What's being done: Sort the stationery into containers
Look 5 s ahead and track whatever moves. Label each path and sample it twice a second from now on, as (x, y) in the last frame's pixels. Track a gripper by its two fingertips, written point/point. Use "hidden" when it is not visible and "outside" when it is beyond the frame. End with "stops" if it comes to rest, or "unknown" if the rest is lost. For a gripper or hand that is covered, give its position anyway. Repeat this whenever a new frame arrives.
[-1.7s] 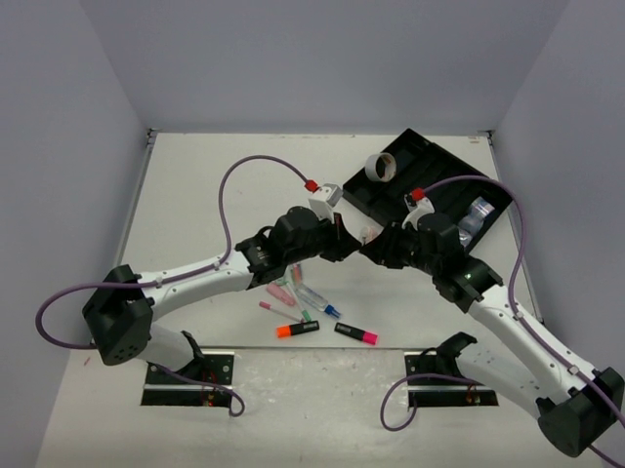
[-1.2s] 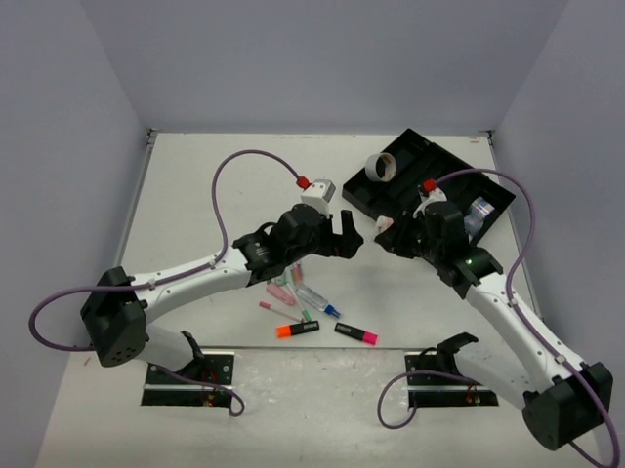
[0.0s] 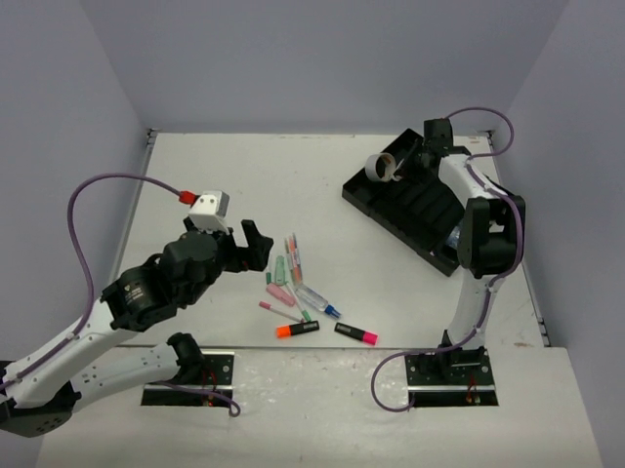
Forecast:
blue pen: (298, 257) (298, 257) (298, 257) (298, 257) (298, 257) (298, 257) (300, 257) (307, 257) (334, 238) (394, 189) (412, 177)
robot's left gripper: (234, 236)/(271, 240) (218, 248)/(256, 250) (214, 250)/(252, 252) (223, 252)/(262, 254) (232, 253)/(270, 248) (202, 244)/(240, 240) (203, 251)/(242, 249) stops
robot's right gripper: (397, 175)/(402, 178) (396, 180)/(400, 183) (392, 176)/(405, 186) (368, 183)/(385, 188) (331, 253)/(343, 252) (300, 243)/(309, 241) (299, 255)/(306, 253) (301, 255)/(305, 254) (321, 250)/(322, 250) (389, 183)/(389, 184) (426, 167)/(427, 167)

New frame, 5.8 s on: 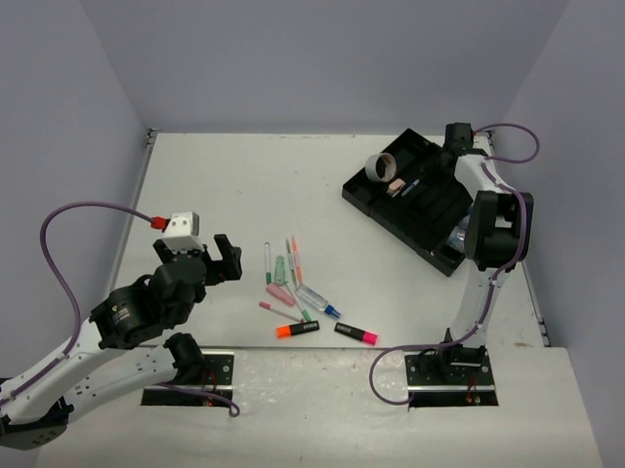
orange pen: (297, 259) (297, 259) (297, 259) (297, 259) (297, 259) (300, 259) (326, 237) (378, 197) (416, 181) (417, 184) (418, 188)
robot's right gripper: (420, 179)/(422, 181) (418, 177)/(424, 184) (332, 177)/(343, 178) (299, 254)/(307, 252) (295, 252)/(302, 250) (298, 257)/(302, 256) (314, 256)/(316, 255) (400, 181)/(401, 182) (428, 176)/(429, 177) (425, 176)/(426, 176) (420, 178)/(428, 187)

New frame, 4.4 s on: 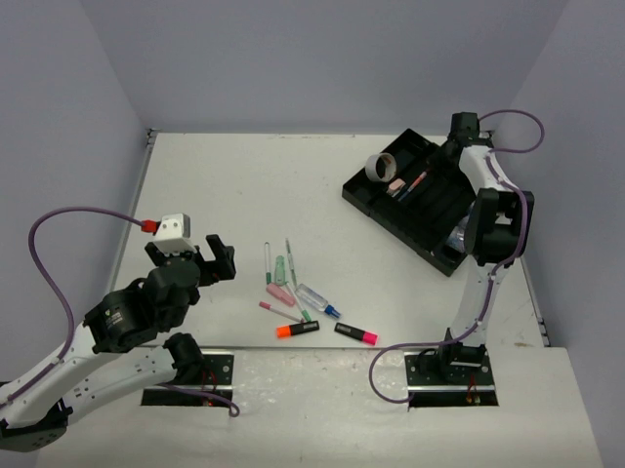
green pen: (291, 261) (291, 261) (291, 261) (291, 261) (291, 261) (293, 261) (298, 245) (408, 164) (414, 175) (419, 185) (417, 187)
robot's left gripper: (192, 251)/(231, 248) (193, 251)/(231, 248) (192, 251)/(231, 247) (179, 254)/(215, 246) (180, 254)/(218, 247) (179, 254)/(216, 246) stops
robot's right gripper: (428, 172)/(429, 173) (420, 178)/(427, 186) (394, 159)/(403, 165) (287, 238)/(295, 237) (290, 255)/(296, 254) (292, 258)/(295, 257) (301, 234)/(301, 234) (419, 158)/(419, 158) (429, 172)/(429, 172) (425, 175)/(429, 179) (409, 165)/(417, 170)

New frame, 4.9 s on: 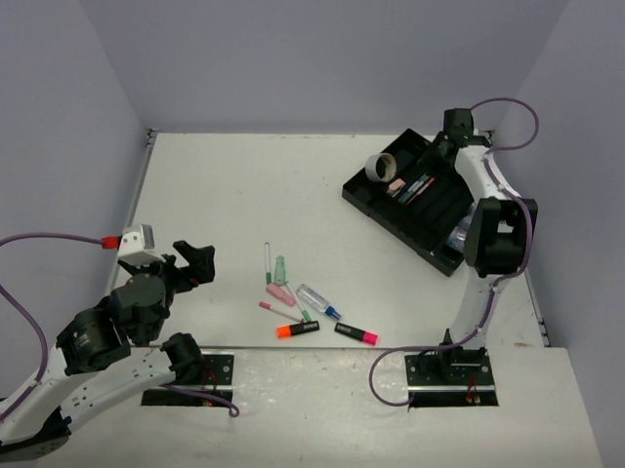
clear glue bottle with blue cap: (318, 301) (318, 301) (319, 301) (324, 297) (322, 294) hidden hidden hidden (402, 225) hidden (406, 227)
robot's left gripper: (175, 255)/(211, 247) (177, 254)/(213, 247) (178, 254)/(215, 247) (178, 254)/(215, 246) (178, 254)/(214, 247) (177, 254)/(212, 247) (177, 253)/(213, 247) (178, 253)/(214, 247) (179, 253)/(214, 247) (181, 253)/(217, 247) (228, 252)/(265, 248)
robot's right gripper: (418, 168)/(425, 173) (325, 231)/(337, 229) (306, 296)/(319, 287) (321, 298)/(328, 292) (320, 292)/(328, 286) (353, 247)/(361, 243) (395, 220)/(402, 215) (393, 214)/(400, 208) (387, 215)/(405, 198) (355, 216)/(382, 194) (353, 248)/(382, 242)

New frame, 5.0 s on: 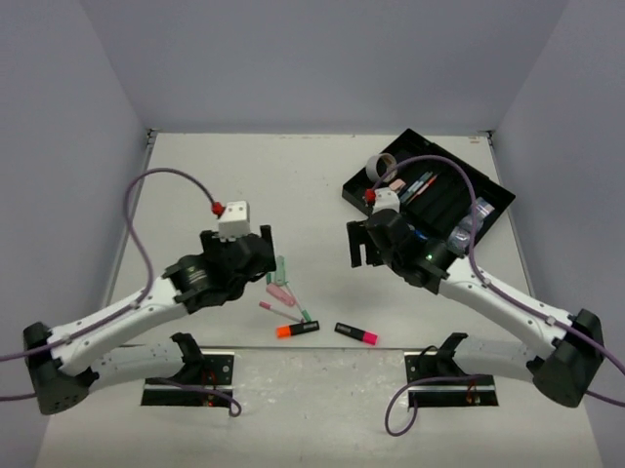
white marker with dark green cap: (268, 263) (268, 263) (268, 263) (268, 263) (289, 240) (314, 248) (329, 230) (416, 198) (432, 191) (430, 190) (426, 193)
translucent green correction tape: (279, 270) (279, 270) (292, 276) stops
robot's left gripper: (228, 252)/(265, 248) (255, 255)/(276, 254) (262, 256)/(271, 256) (266, 256)/(267, 255) (291, 232)/(292, 232) (312, 242)/(313, 242) (292, 233)/(316, 233) (227, 237)/(264, 234) (204, 250)/(242, 248) (201, 250)/(238, 248) (199, 249)/(237, 247)
robot's right gripper: (353, 248)/(382, 242) (365, 265)/(388, 260) (360, 270)/(381, 265) (356, 270)/(376, 264) (321, 281)/(334, 271) (306, 267)/(313, 261) (316, 248)/(317, 248) (413, 207)/(413, 208) (433, 193)/(433, 193) (429, 192)/(431, 194) (424, 191)/(431, 197)

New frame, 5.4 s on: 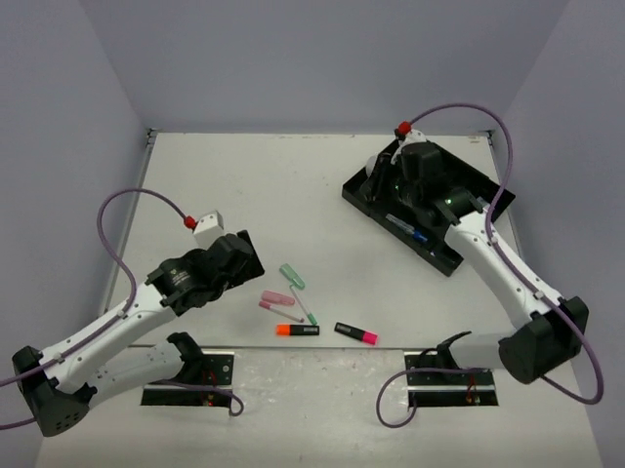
white marker with light green cap: (304, 305) (304, 305) (305, 304) (306, 301) (312, 273) (436, 193) (430, 191) (430, 192) (428, 202) stops
robot's left gripper: (223, 276)/(257, 262) (229, 281)/(258, 263) (209, 257)/(240, 244) (179, 259)/(212, 245) (174, 260)/(207, 246) (175, 262)/(207, 248) (174, 262)/(206, 249) (172, 263)/(203, 249) (171, 263)/(202, 249) (225, 276)/(261, 265) (259, 312)/(282, 299)
robot's right gripper: (364, 189)/(373, 190) (308, 300)/(316, 295) (301, 309)/(308, 304) (305, 303)/(307, 302) (310, 276)/(312, 275) (442, 190)/(444, 191) (433, 184)/(435, 185) (431, 185)/(434, 187) (429, 186)/(435, 191) (361, 197)/(371, 197) (374, 234)/(384, 234)

